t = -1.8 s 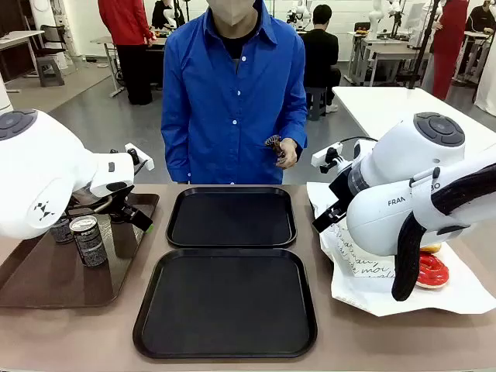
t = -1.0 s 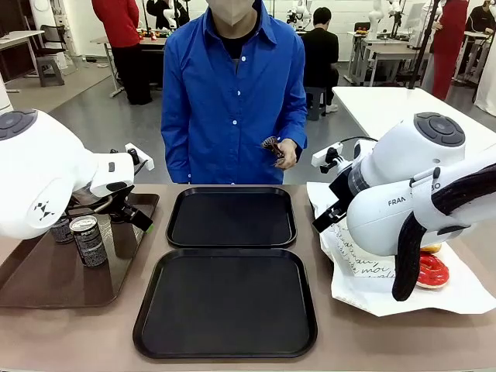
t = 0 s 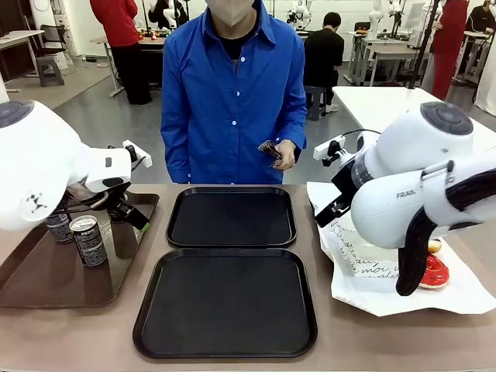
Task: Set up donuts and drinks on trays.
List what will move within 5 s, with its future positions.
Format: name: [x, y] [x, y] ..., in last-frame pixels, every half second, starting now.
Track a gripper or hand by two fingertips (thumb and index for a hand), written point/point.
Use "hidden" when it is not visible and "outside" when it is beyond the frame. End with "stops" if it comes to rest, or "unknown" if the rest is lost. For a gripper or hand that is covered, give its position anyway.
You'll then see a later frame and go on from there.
yellow iced donut: hidden hidden hidden [393, 212] [393, 212] [393, 212] [393, 212] [393, 209] [393, 200] [393, 190] [369, 176]
white paper holder with script: [350, 218] [350, 218] [350, 218] [350, 218] [350, 218] [350, 218] [350, 218] [350, 218] [350, 218] [350, 218] [329, 207]
metal tongs: [272, 152] [271, 152] [270, 153] [271, 155] [277, 157] [305, 155] [336, 157] [367, 164] [387, 166] [407, 169] [391, 164]
hand on the right: [277, 148]/[274, 166] [276, 149]/[273, 167] [275, 149]/[272, 168] [277, 150]/[275, 169] [282, 152]/[281, 170] [308, 148]/[311, 165] [340, 148]/[348, 164] [373, 152]/[384, 165] [392, 155]/[404, 166] [411, 158]/[423, 166] [396, 155]/[406, 164]
robot's left gripper: [144, 228]/[119, 211] [105, 219]/[79, 201] [74, 217]/[47, 198] [55, 189]/[39, 195] outside/[3, 204] outside outside outside outside outside outside
robot's right gripper: [346, 205]/[320, 223] [396, 208]/[370, 231] [435, 222]/[408, 246] [447, 234]/[428, 237] outside outside outside stops

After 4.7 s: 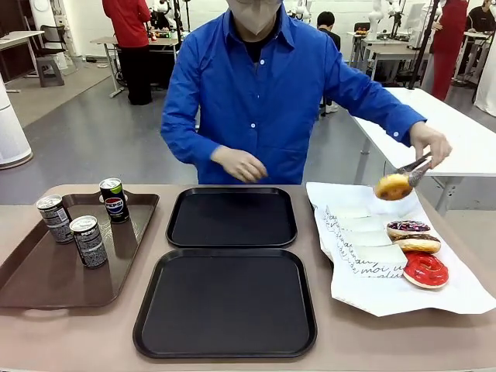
yellow iced donut: [393, 187] [352, 169] [312, 152] [284, 171] [258, 200] [260, 257] [277, 317] stops
white paper holder with script: [350, 218] [315, 201] [280, 183] [263, 198] [252, 221] [260, 271] [277, 325] stops
metal tongs: [415, 170] [376, 159] [337, 149] [320, 147] [309, 147] [307, 146] [306, 145] [289, 144] [272, 139] [267, 137] [293, 143]
hand on the left: [257, 164]/[267, 175] [255, 165]/[263, 177] [253, 166]/[259, 179] [244, 181]/[246, 197] [233, 199]/[231, 220] [239, 247]/[233, 275] [246, 274]/[236, 304] [219, 161]/[212, 170] outside outside outside
hand on the right: [419, 159]/[431, 167] [381, 152]/[390, 162] [343, 145]/[348, 158] [321, 144]/[327, 158] [304, 144]/[311, 159] [299, 142]/[306, 157] [299, 142]/[305, 156] [285, 149]/[290, 161] [270, 145]/[274, 158] [266, 142]/[270, 156] [291, 145]/[295, 159]
robot's left gripper: outside outside [78, 183]/[29, 192] [93, 194]/[46, 197] [91, 189]/[43, 193] [89, 209]/[44, 209] [94, 221]/[52, 217] [105, 213]/[65, 212] [104, 224]/[65, 224] [104, 228]/[65, 228] [108, 237]/[68, 238]

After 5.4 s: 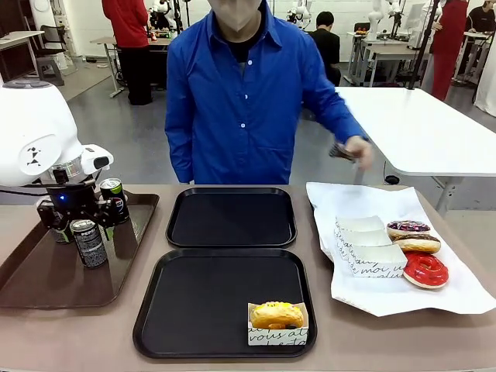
purple sprinkled donut: [408, 229] [408, 229] [405, 227] [399, 189] [379, 162] [354, 152] [286, 150] [241, 154] [235, 164] [243, 177] [259, 199]
white paper holder with script: [360, 231] [360, 231] [360, 231] [360, 231] [357, 228] [334, 213] [272, 190] [235, 178] [236, 180] [244, 189] [259, 211]
black Pepsi can: [88, 241] [88, 244] [74, 225] [48, 223] [71, 233] [142, 264] [170, 279] [188, 288] stops
metal tongs: [348, 157] [432, 194] [423, 200] [409, 174] [382, 162] [360, 152] [309, 151] [277, 150] [273, 151] [288, 144] [311, 135]
hand on the left: outside [195, 187]/[191, 192] [198, 183]/[191, 184] [249, 168]/[246, 177] [329, 203]/[323, 210] [319, 197]/[319, 211] [257, 174]/[257, 187] [220, 161]/[220, 173] [219, 162]/[221, 174] [227, 172]/[229, 184] [241, 193]/[241, 205]
hand on the right: [346, 150]/[360, 165] [427, 184]/[450, 195] [420, 189]/[442, 198] [399, 170]/[418, 180] [368, 155]/[385, 165] [351, 144]/[363, 156] [310, 144]/[316, 155] [282, 144]/[282, 155] [280, 145]/[277, 156] [291, 143]/[292, 155] [301, 136]/[306, 153]
robot's left gripper: [97, 241]/[86, 241] [91, 243]/[88, 243] [92, 223]/[61, 226] [67, 220]/[31, 223] [86, 227]/[52, 229] [168, 262]/[138, 258] [202, 283]/[176, 276] [209, 291]/[177, 278] [211, 283]/[174, 269] [185, 252]/[141, 240] [132, 260]/[85, 249]

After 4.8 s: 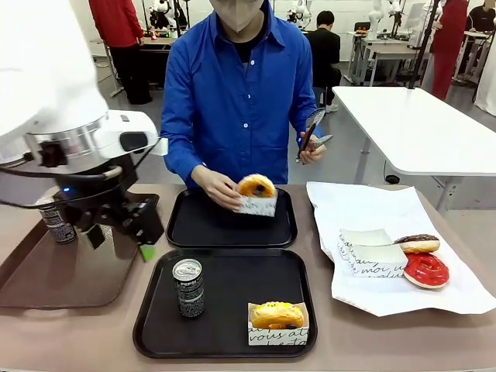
purple sprinkled donut: [257, 190] [264, 213] [265, 218] stops
chocolate iced donut: [417, 244] [417, 244] [417, 244] [417, 244] [417, 244] [417, 244] [417, 244] [417, 244] [416, 243] [409, 223] [390, 164]
white paper holder with script: [256, 203] [265, 222] [267, 226] stops
metal tongs: [312, 136] [309, 134] [300, 134] [289, 134] [288, 136] [293, 140] [358, 157] [438, 177] [452, 205] [435, 196] [385, 161]
hand on the left: [239, 188]/[242, 198] [245, 201]/[240, 215] outside outside outside outside outside outside [198, 187]/[194, 192] [198, 186]/[192, 190] [206, 176]/[200, 181]
hand on the right: [303, 137]/[307, 153] [299, 135]/[304, 151] [290, 135]/[293, 152] [281, 135]/[279, 152] [280, 138]/[280, 154] [285, 143]/[291, 157] [352, 156]/[365, 169] [434, 170]/[455, 182] [452, 197]/[465, 214] [434, 187]/[445, 200] [378, 157]/[393, 164]
robot's left gripper: [147, 258]/[101, 246] [136, 261]/[89, 249] [138, 249]/[91, 240] [75, 153]/[28, 159] [49, 152]/[3, 157] [52, 151]/[6, 156] [59, 172]/[21, 172] [56, 188]/[21, 188] [63, 194]/[27, 196] [66, 206]/[29, 206] [72, 209]/[36, 211]

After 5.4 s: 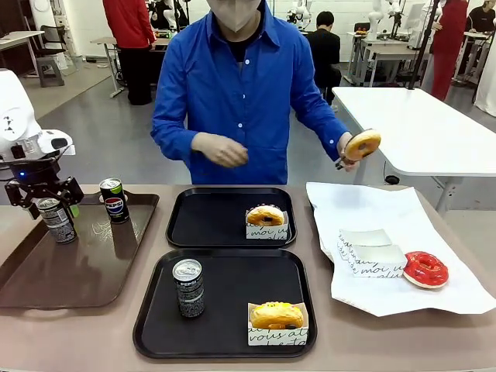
chocolate iced donut: [362, 145] [354, 139] [353, 134] [330, 126] [274, 127] [228, 145] [228, 153] [263, 221] [270, 266] stops
white paper holder with script: [365, 245] [365, 245] [353, 222] [291, 177] [226, 162] [227, 165] [232, 164] [267, 239] [273, 276] stops
black Pepsi can: [57, 219] [57, 219] [53, 217] [32, 205] [14, 189] [41, 185] [128, 195] [68, 206] hidden [1, 218] [1, 217]
metal tongs: [353, 153] [341, 152] [338, 149] [324, 144] [291, 139] [270, 140] [283, 126] [308, 130] [314, 130] [302, 129] [285, 127]
hand on the left: [246, 150]/[246, 161] [324, 193]/[323, 204] [336, 212]/[337, 227] [276, 165]/[278, 181] [212, 147]/[215, 161] [212, 150]/[214, 163] [212, 151]/[216, 162] [244, 216]/[246, 242] [253, 257]/[253, 282] [213, 200]/[211, 211] [176, 184]/[172, 188]
hand on the right: [343, 152]/[351, 162] [329, 149]/[338, 158] [326, 147]/[336, 156] [315, 143]/[321, 154] [291, 138]/[291, 151] [277, 136]/[274, 148] [285, 133]/[285, 150] [300, 129]/[305, 146] [305, 129]/[311, 145] [294, 127]/[299, 145] [276, 126]/[279, 145]
robot's left gripper: [74, 216]/[38, 217] [62, 220]/[56, 220] [59, 218]/[57, 218] [51, 201]/[25, 202] [20, 187]/outside [55, 179]/[27, 179] [140, 191]/[118, 190] [93, 205]/[70, 203] outside outside outside

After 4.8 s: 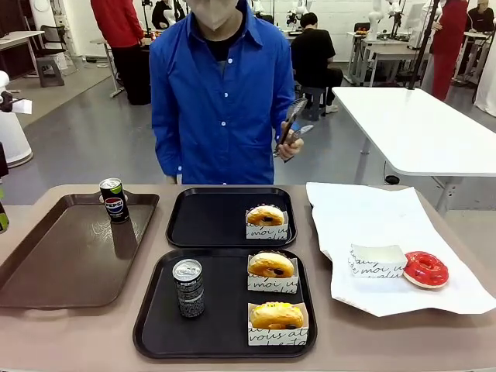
red iced donut: [425, 270] [425, 270] [425, 270] [425, 270] [425, 270] [425, 270] [425, 270] [425, 270] [424, 269] [392, 227] [301, 152]
white paper holder with script: [377, 261] [377, 261] [377, 261] [377, 261] [377, 261] [358, 251] [267, 202] [210, 167] [206, 161] [213, 163] [229, 159]
black Pepsi can: [1, 216] [1, 219] [33, 204] [67, 192] [104, 196] [127, 199] [101, 208] [60, 220] [44, 221] [103, 202] [150, 192]
metal tongs: [291, 129] [275, 124] [286, 129] [300, 133] [317, 133] [332, 138] [358, 163] [388, 195] [411, 225] [387, 200] [317, 144]
hand on the left: [177, 184]/[173, 188] [175, 184]/[171, 188] [192, 171]/[189, 177] [221, 158]/[219, 165] [302, 193]/[296, 203] [350, 251]/[341, 262] [259, 193]/[250, 206] [203, 155]/[195, 168] [201, 149]/[194, 162] [207, 150]/[201, 164] [217, 147]/[217, 161]
hand on the right: [283, 126]/[286, 146] [267, 125]/[268, 143] [278, 127]/[280, 146] [292, 129]/[295, 148] [307, 129]/[308, 145] [317, 133]/[320, 148] [341, 152]/[353, 161] [367, 179]/[387, 186] [386, 207]/[408, 217] [370, 189]/[389, 199] [317, 138]/[328, 148]
robot's left gripper: outside outside [37, 198]/[18, 189] [78, 195]/[65, 184] [115, 199]/[105, 188] [147, 200]/[138, 191] [169, 205]/[162, 197] [32, 228]/[32, 217] [43, 226]/[42, 214] [118, 203]/[111, 192] [158, 192]/[148, 183]

